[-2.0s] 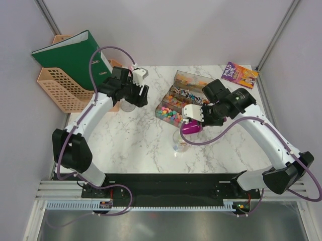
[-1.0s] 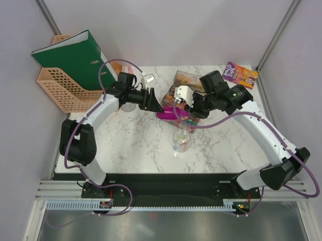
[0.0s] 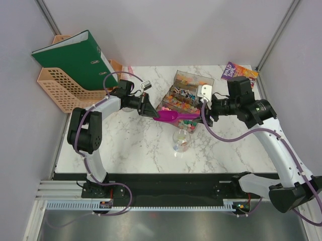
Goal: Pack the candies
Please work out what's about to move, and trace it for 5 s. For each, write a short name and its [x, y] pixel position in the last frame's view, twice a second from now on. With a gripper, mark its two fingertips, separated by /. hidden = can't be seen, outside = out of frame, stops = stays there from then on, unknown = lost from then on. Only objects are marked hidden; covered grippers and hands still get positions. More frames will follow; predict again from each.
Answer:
magenta scoop: [174, 116] [174, 116] [174, 115] [174, 115] [188, 105] [198, 104] [209, 106] [218, 102] [218, 109] [214, 110] [208, 110]
clear bin of colorful star candies: [178, 117] [178, 117] [178, 117] [178, 117] [178, 117] [183, 117] [190, 117] [193, 116] stops
clear bin of gummy candies: [183, 105] [183, 105] [183, 105] [183, 105] [183, 105] [187, 105] [191, 104] stops
robot's left gripper: [160, 117]/[160, 117] [159, 116]/[159, 116] [159, 115]/[159, 115] [158, 115]/[158, 114] [147, 99]/[147, 99] [152, 115]/[152, 115] [165, 122]/[165, 122] [163, 122]/[166, 125] [158, 117]/[161, 120] [157, 120]/[161, 123] [154, 119]/[158, 122]
robot's right gripper: [193, 120]/[195, 106] [190, 120]/[191, 109] [190, 119]/[190, 111] [190, 117]/[191, 112] [204, 110]/[205, 105] [210, 108]/[212, 104] [219, 111]/[220, 107] [229, 100]/[229, 96] [227, 109]/[227, 105] [223, 108]/[223, 104] [216, 107]/[216, 104]

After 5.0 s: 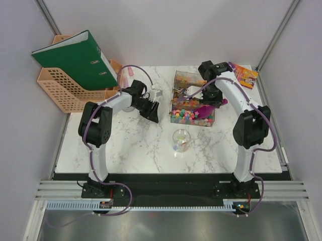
magenta scoop: [208, 109] [204, 111] [199, 113] [193, 117] [190, 117] [189, 118] [187, 118] [183, 118] [183, 118] [184, 117] [187, 118]
clear bin of colorful star candies: [192, 116] [191, 116] [187, 116] [183, 117] [183, 117] [183, 117] [182, 118] [180, 118] stops
clear bin of gummy candies: [193, 103] [192, 103] [190, 104] [187, 105] [187, 105] [187, 105] [186, 105] stops
blue star candy: hidden hidden hidden hidden hidden hidden hidden hidden [148, 142] [139, 148] [139, 148]
pink star candy: hidden hidden hidden hidden hidden hidden hidden hidden [130, 130] [109, 133] [109, 133]
pink star candy: hidden hidden hidden hidden hidden hidden hidden hidden [192, 135] [203, 141] [205, 139]
robot's left gripper: [155, 119]/[158, 122] [154, 119]/[158, 121] [156, 119]/[160, 121] [158, 119]/[162, 121] [159, 120]/[162, 121] [159, 120]/[162, 122] [159, 120]/[162, 122] [158, 120]/[161, 122] [154, 119]/[158, 121] [150, 112]/[155, 116] [130, 99]/[143, 107]
robot's right gripper: [217, 107]/[217, 103] [212, 111]/[212, 107] [207, 114]/[207, 111] [203, 121]/[203, 118] [198, 120]/[200, 117] [198, 124]/[199, 121] [193, 124]/[194, 121] [188, 126]/[189, 123] [188, 125]/[190, 122] [192, 126]/[194, 123] [198, 126]/[199, 122]

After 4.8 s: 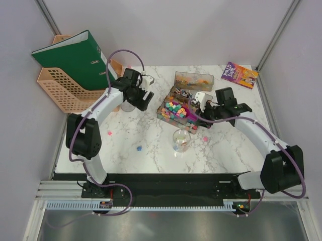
magenta scoop: [184, 111] [193, 133] [199, 134] [202, 131] [204, 130] [205, 128] [200, 126] [189, 115] [183, 108] [181, 107] [179, 112]
robot's left gripper: [135, 101]/[146, 108] [128, 97]/[142, 104] [129, 96]/[143, 102] [129, 96]/[143, 101] [130, 96]/[144, 101] [130, 93]/[144, 98] [130, 93]/[144, 98] [149, 100]/[160, 103] [164, 107]/[167, 107] [167, 106]/[167, 106] [168, 111]/[168, 111]
robot's right gripper: [195, 123]/[196, 120] [211, 139]/[211, 135] [217, 138]/[216, 133] [220, 132]/[219, 128] [220, 129]/[219, 125] [223, 125]/[222, 120] [220, 123]/[218, 118] [209, 119]/[209, 114] [195, 113]/[196, 109] [194, 113]/[195, 109] [194, 120]/[195, 114]

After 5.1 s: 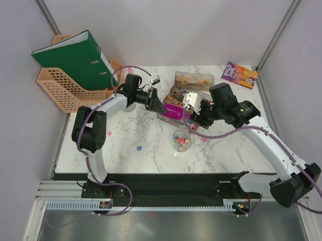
magenta scoop: [179, 113] [178, 114] [179, 113] [186, 111] [198, 107] [210, 103] [214, 101] [211, 101] [204, 101] [199, 101] [197, 102]
clear bin of colorful star candies: [178, 118] [178, 118] [178, 118] [179, 118] [181, 118] [184, 118] [193, 117] stops
clear bin of gummy candies: [184, 106] [184, 106] [184, 106] [185, 106] [186, 106] [188, 105] [193, 104] stops
robot's left gripper: [167, 112]/[167, 112] [167, 113]/[167, 113] [166, 113]/[166, 113] [162, 102]/[164, 102] [151, 100]/[155, 102] [158, 111]/[162, 113] [164, 116]/[168, 118] [161, 116]/[167, 119] [157, 115]/[164, 119] stops
robot's right gripper: [193, 123]/[196, 113] [192, 125]/[194, 113] [190, 120]/[191, 115] [198, 112]/[200, 107] [212, 105]/[214, 101] [217, 104]/[219, 101] [221, 102]/[222, 98] [222, 101]/[222, 98] [216, 99]/[215, 96] [209, 102]/[208, 99] [205, 106]/[204, 103]

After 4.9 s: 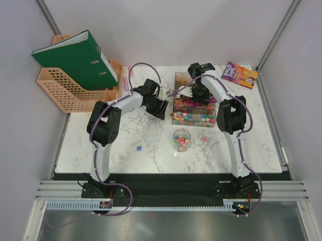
magenta scoop: [197, 101] [196, 103] [195, 103] [195, 103] [196, 103] [199, 109] [201, 118] [201, 128] [203, 129] [201, 127] [199, 129]
robot's left gripper: [157, 115]/[164, 119] [145, 111]/[155, 116] [135, 109]/[147, 113] [132, 108]/[144, 114] [131, 107]/[143, 114] [134, 101]/[147, 109] [134, 98]/[147, 106] stops
robot's right gripper: [206, 105]/[205, 102] [203, 108]/[203, 104] [202, 109]/[203, 105] [204, 106]/[204, 102] [206, 109]/[206, 105] [211, 113]/[212, 109] [217, 125]/[217, 121] [218, 129]/[217, 124] [216, 130]/[215, 125] [216, 126]/[214, 121] [214, 126]/[212, 121]

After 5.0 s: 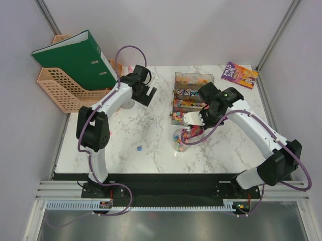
magenta scoop: [199, 129] [197, 130] [196, 128] [188, 117] [185, 115] [184, 117] [183, 120] [182, 121] [182, 120] [190, 110] [213, 87]
robot's left gripper: [132, 97]/[146, 104] [135, 97]/[149, 103] [149, 106]/[161, 111] [165, 114]/[170, 115] [169, 113]/[170, 113] [167, 119]/[167, 119] [166, 119]/[166, 119] [166, 119]/[166, 119] [166, 119]/[166, 119] [165, 114]/[167, 113] [158, 95]/[163, 98]
robot's right gripper: [214, 126]/[212, 121] [213, 124]/[211, 120] [213, 123]/[211, 118] [203, 119]/[203, 114] [200, 119]/[201, 114] [203, 130]/[205, 118] [201, 131]/[202, 120] [200, 129]/[200, 121] [199, 128]/[199, 122] [202, 109]/[203, 105] [223, 86]/[225, 82]

